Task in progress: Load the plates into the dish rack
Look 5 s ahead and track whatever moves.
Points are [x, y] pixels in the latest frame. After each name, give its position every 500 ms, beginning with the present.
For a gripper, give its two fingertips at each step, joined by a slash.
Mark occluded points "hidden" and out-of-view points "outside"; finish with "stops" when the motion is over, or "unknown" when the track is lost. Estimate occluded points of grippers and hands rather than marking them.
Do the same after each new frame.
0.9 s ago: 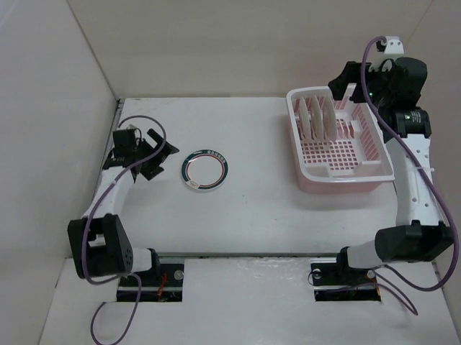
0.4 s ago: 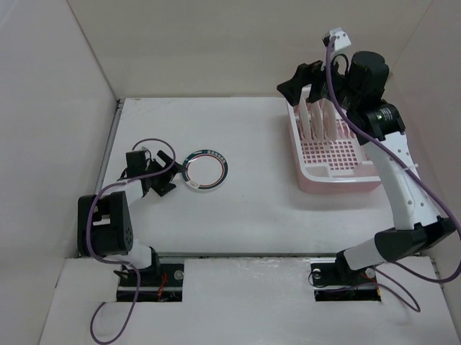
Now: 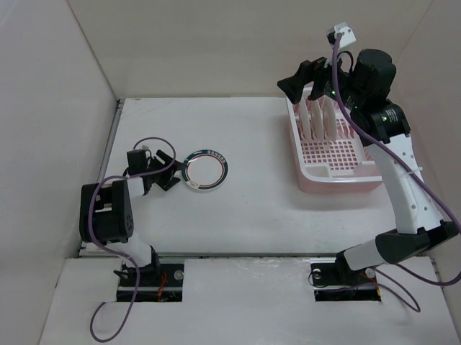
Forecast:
white plate with green and red rim: [205, 170] [205, 170] [206, 159] [204, 151] [201, 126] [206, 127] [210, 121] [212, 125] hidden [372, 65] [359, 92]
robot's left gripper: [179, 178]/[186, 166] [183, 171]/[185, 167] [185, 165]/[185, 164] [184, 151]/[184, 150] [181, 131]/[182, 130] [186, 126]/[186, 125] [191, 121]/[192, 120] [191, 123]/[199, 107] [189, 120]/[195, 100] [186, 133]/[199, 117] [188, 132]/[203, 118]
robot's right gripper: [278, 82]/[301, 70] [282, 83]/[306, 70] [286, 80]/[311, 66] [252, 103]/[275, 84] [224, 142]/[235, 118] [211, 153]/[218, 128] [216, 136]/[218, 130] [217, 138]/[217, 136] [257, 112]/[258, 111] [357, 69]/[360, 69] [351, 94]/[353, 94]

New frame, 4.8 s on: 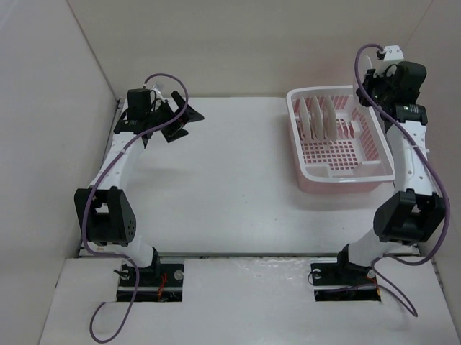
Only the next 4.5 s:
white plate with green and red rim: [363, 83] [351, 106] [345, 117] [344, 119] stops
robot's left gripper: [188, 132]/[203, 117] [189, 132]/[204, 118] [189, 132]/[205, 118] [189, 131]/[205, 117] [189, 131]/[205, 118] [190, 132]/[205, 118] [191, 132]/[206, 119] [186, 125]/[203, 112] [166, 137]/[186, 124] [159, 152]/[180, 138]
robot's right gripper: [357, 90]/[359, 90] [345, 110]/[347, 110] [342, 115]/[344, 115] [341, 118]/[343, 118] [340, 119]/[343, 119] [339, 116]/[344, 116] [342, 106]/[351, 106] [352, 80]/[381, 81] [332, 120]/[359, 124] [357, 145]/[387, 153]

